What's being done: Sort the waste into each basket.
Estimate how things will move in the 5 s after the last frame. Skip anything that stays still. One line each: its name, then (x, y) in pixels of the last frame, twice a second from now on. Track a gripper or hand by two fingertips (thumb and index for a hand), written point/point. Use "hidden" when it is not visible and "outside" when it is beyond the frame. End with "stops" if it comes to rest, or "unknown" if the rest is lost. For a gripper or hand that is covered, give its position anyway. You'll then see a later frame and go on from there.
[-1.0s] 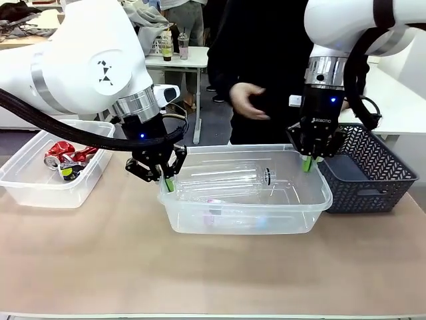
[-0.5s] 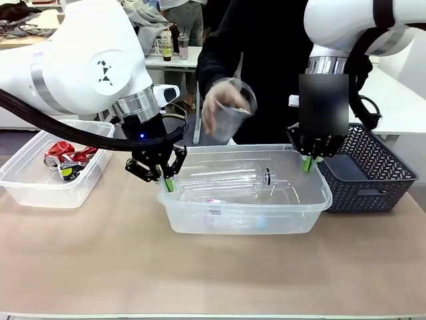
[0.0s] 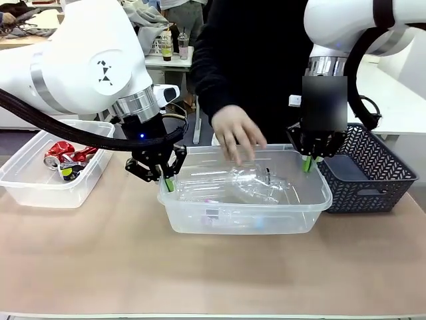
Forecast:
clear plastic bin holding bottles: (245, 189) (245, 189) (245, 189) (230, 172) (217, 158) (215, 157) (214, 156) (214, 155) (216, 153) (218, 152) (219, 151)
clear plastic cup: (258, 186) (273, 193) (273, 193) (264, 177) (256, 165) (254, 162) (254, 160) (255, 159) (256, 157) (258, 156) (259, 155)
large clear plastic bottle: (225, 181) (225, 181) (225, 181) (212, 169) (201, 158) (200, 156) (201, 155) (203, 153) (206, 151) (209, 149) (211, 148)
plastic bottle with pink label: (226, 214) (225, 214) (225, 214) (214, 197) (205, 182) (202, 179) (201, 178) (202, 177) (204, 175) (206, 174) (207, 173)
hand on the left: (265, 146)/(253, 159) (189, 113)/(195, 122) (175, 111)/(182, 127) (178, 116)/(188, 136) (179, 120)/(191, 144) (173, 119)/(183, 144) (171, 119)/(181, 144) (172, 119)/(181, 145) (174, 120)/(185, 144) (177, 121)/(189, 143) (178, 120)/(190, 142)
hand on the right: outside (249, 105)/(247, 112) (246, 101)/(249, 114) (255, 115)/(248, 132) (261, 126)/(246, 147) (255, 124)/(243, 149) (252, 123)/(243, 149) (251, 122)/(245, 147) (252, 121)/(248, 145) (254, 120)/(250, 144) (255, 119)/(251, 143)
robot's left gripper: (171, 190)/(170, 190) (171, 190)/(170, 190) (171, 190)/(170, 190) (171, 189)/(169, 189) (156, 157)/(155, 158) (157, 156)/(156, 156) (156, 157)/(155, 157) (170, 150)/(141, 157) (168, 133)/(138, 141) (172, 131)/(140, 141) (170, 128)/(137, 138)
robot's right gripper: (308, 172)/(306, 172) (308, 172)/(306, 172) (308, 172)/(306, 172) (305, 169)/(303, 169) (267, 145)/(266, 145) (266, 144)/(264, 144) (265, 144)/(264, 144) (276, 138)/(255, 133) (288, 122)/(262, 112) (299, 132)/(271, 120) (298, 131)/(271, 120)

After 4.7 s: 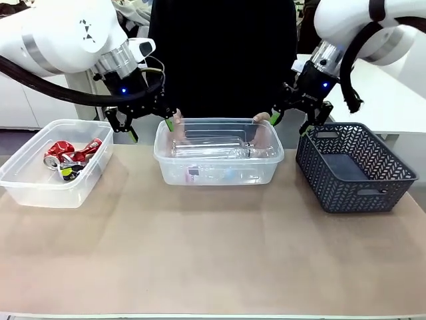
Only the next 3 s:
clear plastic bin holding bottles: (218, 151) (219, 151) (221, 141) (222, 130) (199, 122) (146, 156) (134, 164)
clear plastic cup: (258, 155) (259, 154) (260, 145) (257, 135) (223, 132) (155, 177) (140, 187)
large clear plastic bottle: (210, 149) (211, 148) (213, 140) (215, 129) (199, 118) (158, 151) (149, 158)
plastic bottle with pink label: (206, 173) (207, 172) (209, 162) (210, 147) (184, 129) (138, 154) (128, 160)
hand on the left: (178, 121)/(190, 143) (178, 120)/(191, 142) (180, 112)/(191, 134) (183, 101)/(188, 121) (173, 90)/(169, 101) (157, 116)/(163, 119) (157, 124)/(156, 130)
hand on the right: (254, 119)/(250, 143) (255, 119)/(251, 142) (255, 111)/(252, 135) (260, 105)/(256, 130) (256, 100)/(254, 129) (236, 118)/(231, 128) (257, 139)/(259, 145)
robot's left gripper: (172, 130)/(139, 140) (170, 128)/(137, 138) (141, 95)/(107, 110) (65, 90)/(50, 127) (85, 91)/(64, 123) (81, 91)/(59, 123) (81, 91)/(60, 123)
robot's right gripper: (300, 135)/(272, 124) (298, 131)/(271, 120) (343, 107)/(320, 80) (400, 89)/(408, 39) (389, 91)/(392, 41) (392, 91)/(396, 41) (393, 91)/(396, 41)

